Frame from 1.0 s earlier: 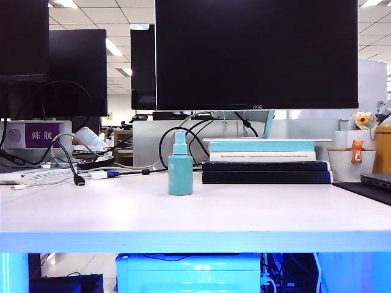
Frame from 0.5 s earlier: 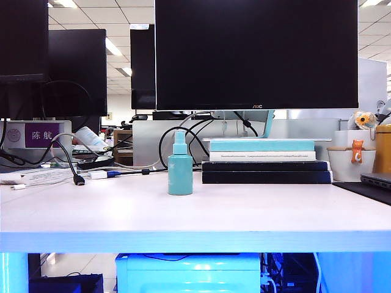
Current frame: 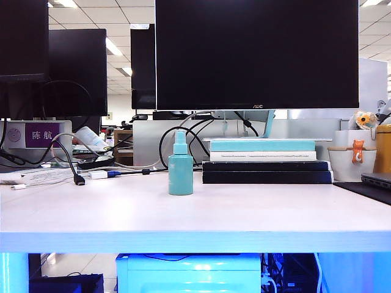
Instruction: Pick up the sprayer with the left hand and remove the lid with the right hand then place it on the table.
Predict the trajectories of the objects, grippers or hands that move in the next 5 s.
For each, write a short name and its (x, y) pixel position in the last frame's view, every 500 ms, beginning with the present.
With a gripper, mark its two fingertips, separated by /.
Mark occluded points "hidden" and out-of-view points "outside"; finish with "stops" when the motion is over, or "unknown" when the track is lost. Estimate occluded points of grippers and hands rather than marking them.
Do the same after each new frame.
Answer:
teal spray bottle: (180, 166) (180, 166) (180, 166) (181, 166) (182, 165) (236, 109) (277, 92) (276, 107) (255, 132) (203, 156) (186, 152)
clear plastic lid: (180, 137) (180, 137) (180, 137) (181, 136) (182, 136) (228, 73) (269, 48) (270, 57) (276, 78) (278, 144) (278, 184)
robot's left gripper: outside (80, 40)/(102, 39) (132, 127)/(143, 129) (174, 152)/(182, 152) (186, 168)/(192, 169) (228, 123)/(228, 107) (288, 87)/(289, 64) (291, 112)/(297, 89) (237, 153)/(250, 146) (204, 155)/(217, 158) (184, 153)/(200, 156)
robot's right gripper: outside outside (313, 41)/(338, 59) (289, 53)/(308, 74) (290, 55)/(308, 75) (263, 38)/(274, 70) (264, 38)/(265, 48) (260, 44)/(263, 49) (276, 73)/(281, 76) (271, 138)/(276, 140) (271, 180)/(276, 181)

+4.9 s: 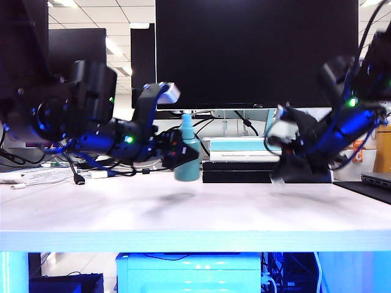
teal spray bottle: (187, 151) (183, 159) (183, 165) stops
clear plastic lid: (278, 184) (279, 186) (274, 184) (271, 184) stops
robot's left gripper: (186, 151)/(201, 154) (182, 160)/(198, 161) (176, 164)/(205, 163) (171, 113)/(200, 108) (141, 51)/(173, 44) outside outside outside outside outside outside
robot's right gripper: (270, 178)/(276, 180) (269, 182)/(276, 183) (263, 181)/(282, 185) (257, 141)/(280, 147) (273, 41)/(298, 51) outside outside outside outside outside outside

